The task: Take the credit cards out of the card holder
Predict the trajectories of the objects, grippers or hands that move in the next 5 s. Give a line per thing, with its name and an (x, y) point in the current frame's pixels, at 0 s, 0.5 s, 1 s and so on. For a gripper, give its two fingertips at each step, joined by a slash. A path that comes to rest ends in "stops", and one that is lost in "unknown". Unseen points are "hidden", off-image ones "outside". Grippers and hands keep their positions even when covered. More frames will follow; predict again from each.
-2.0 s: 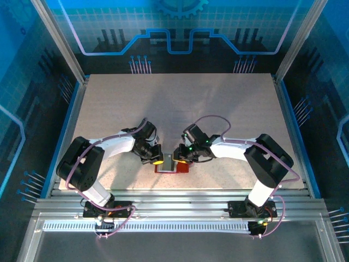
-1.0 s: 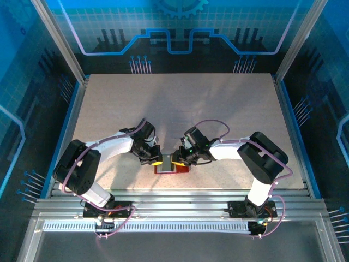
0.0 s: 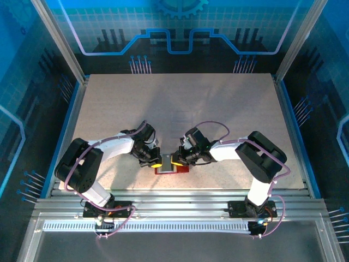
black credit card: (168, 163) (170, 162) (177, 161) (179, 161) (179, 162) (179, 162) (180, 160) (179, 152) (180, 137) (184, 128) (184, 127)
robot's left gripper: (160, 166)/(161, 165) (160, 165)/(161, 165) (160, 166)/(161, 165) (160, 166)/(161, 165) (160, 166)/(161, 165) (160, 165)/(161, 165) (159, 165)/(161, 164) (158, 157)/(161, 156) (152, 151)/(155, 149) (150, 152)/(153, 150) (149, 152)/(152, 151)
robot's right gripper: (172, 162)/(173, 162) (175, 161)/(175, 161) (184, 159)/(184, 159) (183, 159)/(184, 159) (181, 161)/(183, 161) (182, 163)/(184, 163) (183, 161)/(183, 161) (183, 154)/(183, 154) (185, 137)/(185, 137) (189, 127)/(189, 127) (185, 123)/(185, 123)

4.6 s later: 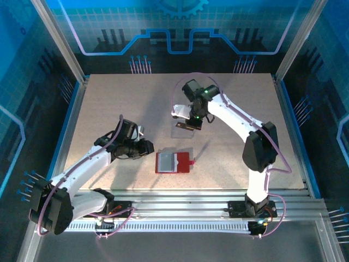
robot's left gripper: (150, 152)/(153, 150) (148, 152)/(152, 151) (147, 152)/(150, 151) (145, 154)/(149, 153) (144, 154)/(147, 152) (143, 154)/(147, 153) (143, 154)/(146, 153) (143, 155)/(146, 153) (149, 156)/(151, 155) (154, 159)/(155, 159) (157, 164)/(157, 164)
robot's right gripper: (189, 126)/(189, 126) (185, 124)/(185, 124) (186, 126)/(186, 126) (186, 129)/(186, 129) (185, 129)/(185, 127) (184, 123)/(184, 121) (184, 125)/(184, 122) (183, 126)/(184, 122) (178, 132)/(181, 128) (174, 143)/(177, 142) (167, 154)/(170, 154)

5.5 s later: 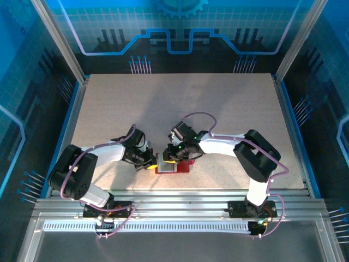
robot's left gripper: (157, 166)/(157, 166) (157, 166)/(157, 166) (156, 166)/(156, 166) (156, 166)/(156, 166) (156, 166)/(156, 166) (156, 157)/(159, 156) (161, 160)/(165, 156) (163, 161)/(166, 158) (164, 163)/(168, 160) stops
robot's right gripper: (164, 160)/(167, 161) (164, 162)/(167, 162) (165, 163)/(169, 164) (166, 163)/(170, 164) (168, 163)/(172, 164) (169, 164)/(173, 164) (169, 163)/(173, 164) (171, 165)/(174, 165) (171, 163)/(175, 164) (172, 163)/(176, 164) (174, 164)/(177, 165)

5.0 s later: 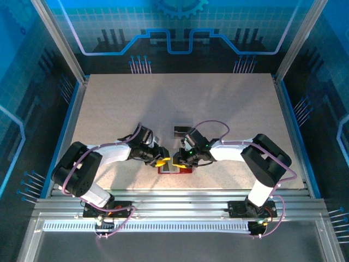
robot's left gripper: (165, 163)/(170, 159) (168, 160)/(172, 157) (170, 159)/(174, 156) (178, 156)/(183, 152) (185, 163)/(191, 159) (186, 164)/(193, 160) (181, 166)/(189, 163) (180, 159)/(188, 156) (162, 155)/(169, 151) (162, 158)/(165, 156) (163, 160)/(164, 159)
robot's right gripper: (174, 164)/(177, 165) (174, 164)/(177, 165) (176, 160)/(180, 161) (190, 151)/(194, 153) (197, 155)/(202, 157) (197, 157)/(202, 159) (196, 156)/(201, 158) (190, 150)/(195, 152) (177, 153)/(181, 154) (171, 155)/(175, 156) (171, 157)/(175, 158)

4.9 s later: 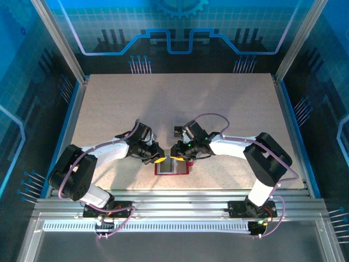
robot's left gripper: (164, 159)/(165, 158) (163, 162)/(164, 161) (163, 162)/(164, 161) (162, 163)/(163, 162) (162, 163)/(163, 162) (162, 163)/(163, 162) (161, 163)/(162, 162) (161, 163)/(161, 163) stops
robot's right gripper: (171, 156)/(175, 158) (170, 157)/(173, 159) (168, 159)/(171, 160) (169, 161)/(172, 162) (169, 161)/(172, 163) (170, 161)/(173, 163) (171, 160)/(174, 161) (171, 159)/(174, 160) (172, 161)/(176, 163) stops

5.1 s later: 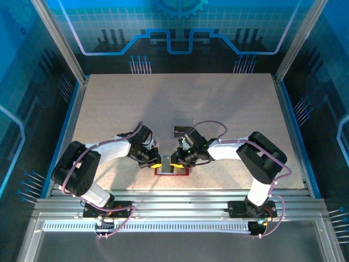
black credit card: (168, 164) (168, 164) (168, 164) (168, 164) (167, 163) (166, 163) (169, 164) (171, 163) (173, 163) (176, 163) (176, 163)
robot's right gripper: (171, 164)/(174, 165) (171, 164)/(173, 164) (173, 165)/(174, 165) (175, 164)/(175, 164) (172, 162)/(173, 163) (171, 163)/(172, 163) (174, 164)/(174, 164) (181, 163)/(181, 163) (183, 164)/(183, 164) (179, 161)/(180, 162) (180, 162)/(180, 162)

